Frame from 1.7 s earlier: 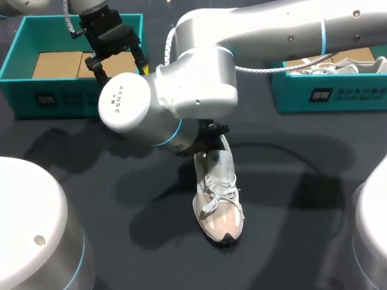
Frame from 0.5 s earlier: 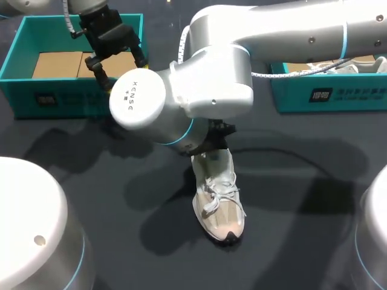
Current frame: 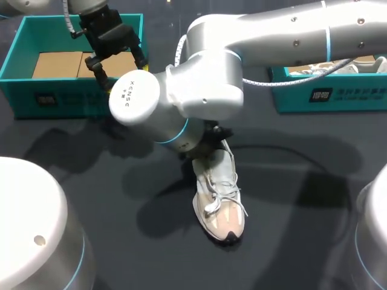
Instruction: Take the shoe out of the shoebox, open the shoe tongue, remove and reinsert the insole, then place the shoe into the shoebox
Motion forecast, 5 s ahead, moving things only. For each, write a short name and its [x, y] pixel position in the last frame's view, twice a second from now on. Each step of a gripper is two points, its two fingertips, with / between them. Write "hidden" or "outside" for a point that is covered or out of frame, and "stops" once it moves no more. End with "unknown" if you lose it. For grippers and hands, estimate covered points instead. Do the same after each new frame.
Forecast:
robot's right gripper: [221, 158]/[222, 158] [212, 154]/[212, 154] [217, 157]/[217, 157] [209, 152]/[209, 152] [209, 152]/[212, 150] [201, 159]/[216, 154] [192, 164]/[223, 154] [194, 167]/[226, 157] [197, 169]/[229, 159] [203, 171]/[230, 164] [213, 177]/[230, 173]

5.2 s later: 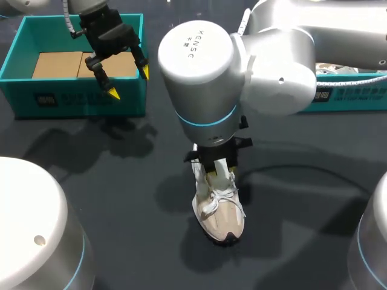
robot's right gripper: [215, 173]/[226, 170] [213, 164]/[223, 161] [214, 161]/[222, 158] [214, 163]/[222, 160] [204, 144]/[218, 130] [206, 151]/[215, 121] [214, 150]/[207, 121] [208, 147]/[204, 117] [205, 145]/[200, 118] [206, 152]/[201, 126] [206, 148]/[204, 136]

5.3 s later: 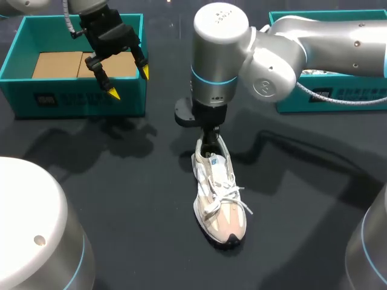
white and pink sneaker: [219, 188] [233, 177] [259, 152] [285, 128] [311, 103] [335, 77] [362, 47] [371, 34] [382, 17] [370, 15] [352, 11]
robot's right gripper: [206, 146]/[206, 141] [225, 129]/[225, 123] [246, 108]/[245, 102] [269, 81]/[268, 76] [291, 60]/[290, 54] [317, 33]/[315, 27] [340, 10]/[338, 5] outside outside outside outside

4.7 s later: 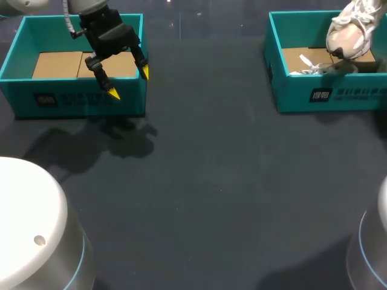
white and pink sneaker: [362, 14] [345, 8] [340, 10] [337, 13] [334, 19] [331, 25] [330, 32] [329, 40] [328, 48] stops
robot's right gripper: outside outside outside outside [385, 12]/outside [379, 19]/[385, 17] [374, 28]/[380, 27] [371, 39]/[376, 37] [369, 48]/[374, 47] [365, 47]/[371, 46] [362, 47]/[374, 45]

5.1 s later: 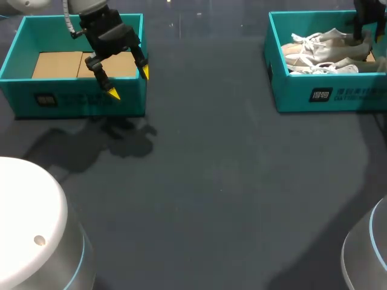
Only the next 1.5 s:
robot's left gripper: [143, 81]/[119, 98] [143, 80]/[119, 98] [141, 69]/[121, 89] [103, 59]/[95, 80]
robot's right gripper: [361, 46]/[375, 43] [351, 28]/[380, 23] [347, 14]/[379, 9] [341, 19]/[374, 14]

